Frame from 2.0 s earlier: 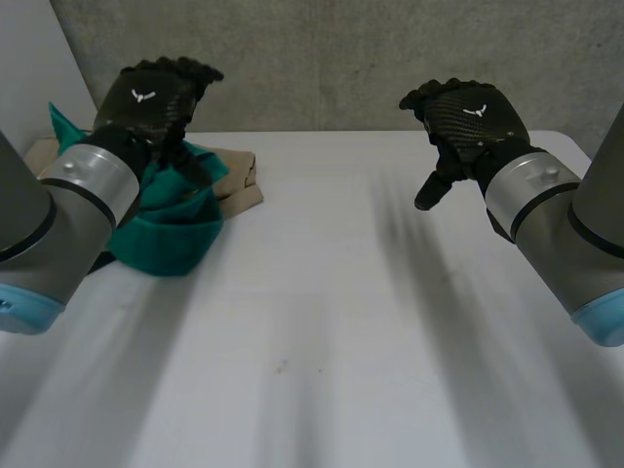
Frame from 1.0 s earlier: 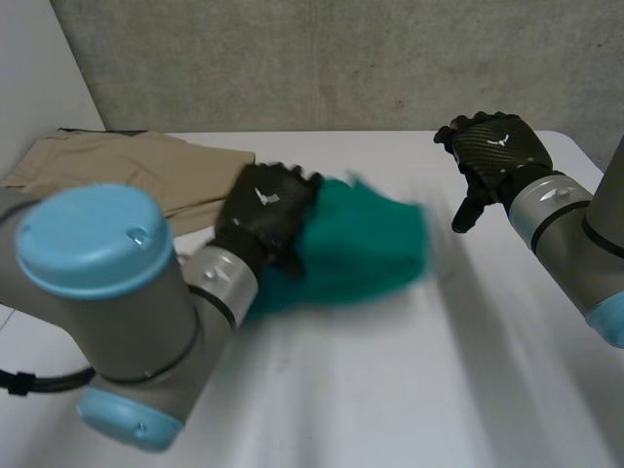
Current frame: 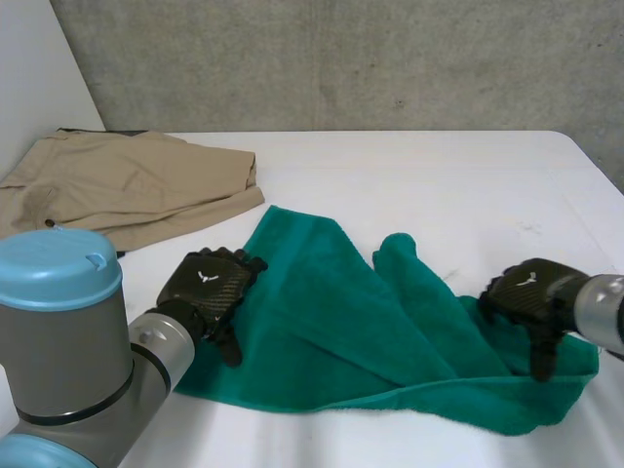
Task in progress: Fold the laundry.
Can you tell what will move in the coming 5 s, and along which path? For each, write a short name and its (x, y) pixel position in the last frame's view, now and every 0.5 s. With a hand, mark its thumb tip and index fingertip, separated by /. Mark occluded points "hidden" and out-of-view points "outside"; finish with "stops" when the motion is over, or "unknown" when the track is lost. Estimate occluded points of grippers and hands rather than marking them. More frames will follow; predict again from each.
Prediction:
green towel: (369, 329) (366, 321) (364, 313) (367, 308) (375, 305) (379, 301) (382, 301) (384, 298) (386, 291) stops
left robot hand: (235, 364)/(265, 265) (240, 369)/(268, 272) (245, 374)/(272, 279) (246, 381)/(271, 295) (246, 389)/(268, 318) (247, 387)/(268, 335) (235, 335)/(252, 296) (221, 297)/(237, 253) (212, 289)/(230, 231) (211, 286)/(231, 220) (244, 302)/(263, 249)
right robot hand: (541, 378)/(484, 314) (522, 329)/(481, 285) (503, 280)/(479, 256) (503, 264)/(487, 249) (516, 271)/(502, 255) (527, 274)/(513, 257) (542, 303)/(508, 255) (549, 303)/(508, 247) (549, 272)/(518, 237) (547, 252)/(526, 233) (544, 275)/(522, 254)

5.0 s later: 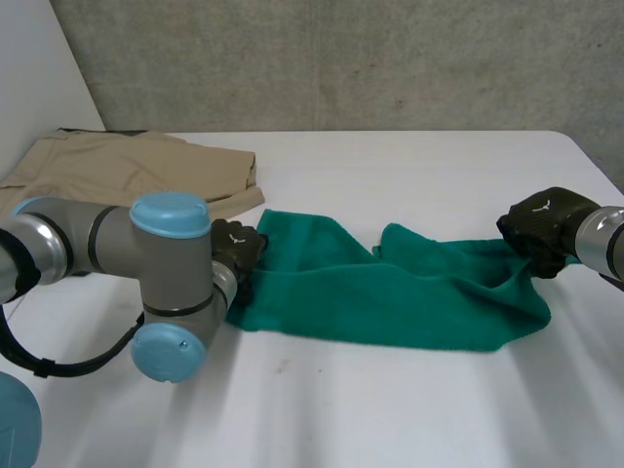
green towel: (388, 288) (395, 285) (402, 288) (402, 288) (371, 177) (360, 103) (350, 150) (344, 225) (345, 242) (358, 279) (367, 293)
left robot hand: (244, 302)/(263, 249) (211, 212)/(229, 161) (246, 310)/(269, 237) (242, 304)/(256, 275) (137, 125)/(154, 86) outside (182, 237)/(194, 195) (181, 251)/(193, 195) (189, 281)/(201, 233) (160, 365)/(193, 314) (163, 324)/(190, 276)
right robot hand: (544, 275)/(522, 254) (577, 227)/(556, 205) (593, 236)/(571, 213) (590, 244)/(568, 221) (622, 146)/(620, 117) outside (525, 248)/(499, 216) (535, 282)/(508, 247) (543, 307)/(514, 270) (586, 333)/(552, 301) (573, 282)/(544, 254)

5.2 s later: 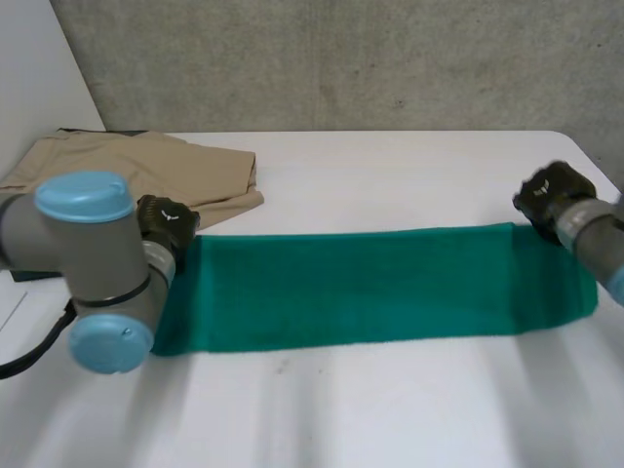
green towel: (369, 287) (359, 284) (364, 285) (369, 286) (371, 289) (372, 292) (392, 292) (331, 300) stops
left robot hand: (181, 265)/(195, 226) (193, 242)/(205, 174) (193, 267)/(206, 188) (193, 285)/(208, 198) (200, 278)/(216, 188) (207, 271)/(224, 178) (261, 295)/(292, 207) (220, 268)/(241, 171) (307, 327)/(329, 228) (306, 304)/(344, 206) (305, 282)/(359, 183)
right robot hand: (546, 237)/(522, 210) (531, 222)/(506, 164) (563, 254)/(540, 211) (573, 281)/(550, 248) (494, 294)/(461, 238) (415, 306)/(371, 229) (513, 318)/(485, 279) (333, 355)/(264, 283) (393, 312)/(363, 233) (390, 329)/(367, 251) (388, 347)/(372, 270)

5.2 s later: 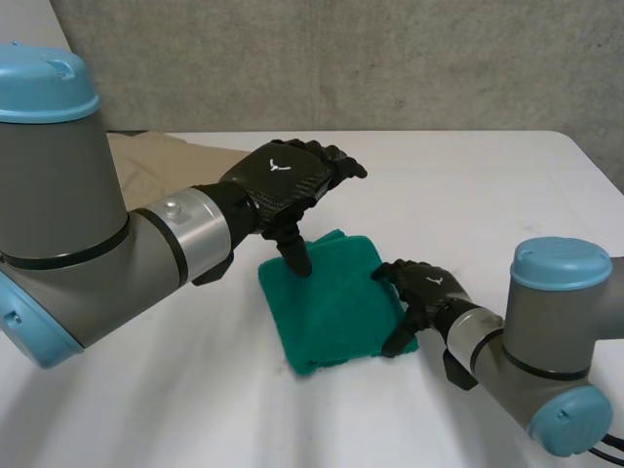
green towel: (335, 302) (340, 294) (454, 226) (563, 196) (583, 205) stops
khaki shorts: (122, 191) (122, 191) (122, 191) (122, 191) (122, 191) (122, 191) (122, 191) (129, 189) (189, 204) (321, 303) (320, 304)
left robot hand: (304, 273)/(365, 175) (303, 278)/(364, 180) (304, 273)/(364, 174) (307, 274)/(365, 175) (307, 279)/(363, 180) (284, 230)/(331, 121) (114, 230)/(142, 162) (113, 229)/(129, 188) (174, 221)/(191, 170) (277, 308)/(306, 213) (198, 319)/(226, 236)
right robot hand: (387, 354)/(373, 277) (385, 313)/(375, 262) (492, 223)/(488, 188) (597, 200)/(600, 171) (620, 230)/(622, 195) outside (386, 332)/(336, 249) (406, 347)/(356, 263) (433, 305)/(390, 219) (448, 295)/(410, 207) (406, 358)/(356, 265)

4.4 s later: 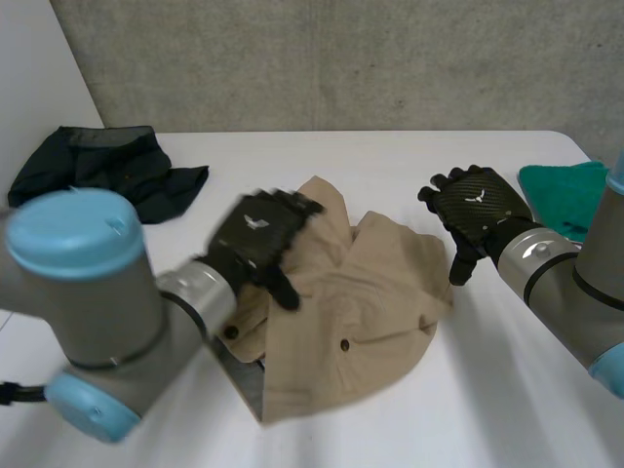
khaki shorts: (322, 302) (320, 304) (320, 299) (419, 246) (422, 246) (424, 246) (428, 221) (443, 243) (447, 250) (449, 252) (354, 259)
left robot hand: (293, 306)/(322, 209) (214, 317)/(242, 232) (182, 305)/(209, 221) (175, 308)/(201, 219) (182, 292)/(209, 202) (188, 285)/(215, 195) (200, 276)/(226, 189) (263, 278)/(273, 207) (277, 265)/(282, 217) (275, 249)/(279, 222) (206, 190)/(213, 158)
right robot hand: (456, 283)/(421, 196) (415, 345)/(367, 253) (382, 320)/(353, 271) (497, 164)/(474, 115) (445, 281)/(425, 207) (415, 355)/(402, 281) (444, 266)/(419, 205) (468, 199)/(433, 134) (474, 191)/(439, 125) (478, 194)/(444, 129) (482, 204)/(450, 159)

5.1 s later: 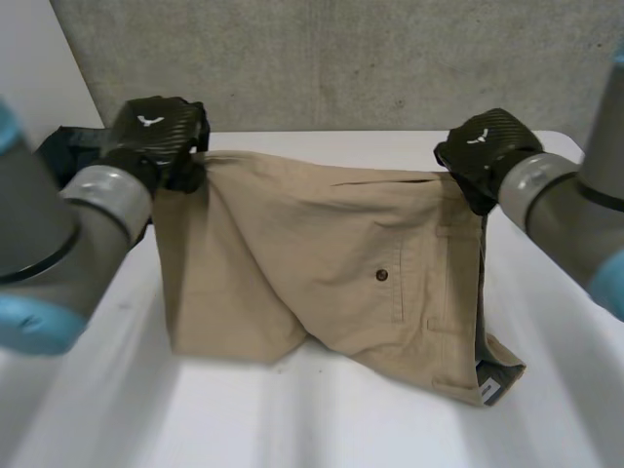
khaki shorts: (330, 265) (336, 56) (326, 227) (324, 332) (323, 335) (322, 339) (320, 338) (321, 332) (322, 329) (324, 329) (329, 329)
left robot hand: (197, 185)/(204, 151) outside (228, 317)/(249, 268) (217, 461)/(247, 415) (228, 388)/(253, 348) (239, 314)/(260, 281) (228, 284)/(245, 246) (213, 345)/(235, 285) (200, 418)/(229, 355) (198, 453)/(231, 404) (208, 420)/(234, 373)
right robot hand: (480, 211)/(449, 171) outside (437, 271)/(408, 233) (509, 415)/(450, 365) (507, 418)/(449, 366) (506, 420)/(448, 368) (503, 414)/(448, 361) (494, 386)/(448, 331) (493, 369)/(452, 314) (501, 369)/(461, 312) (511, 374)/(469, 308)

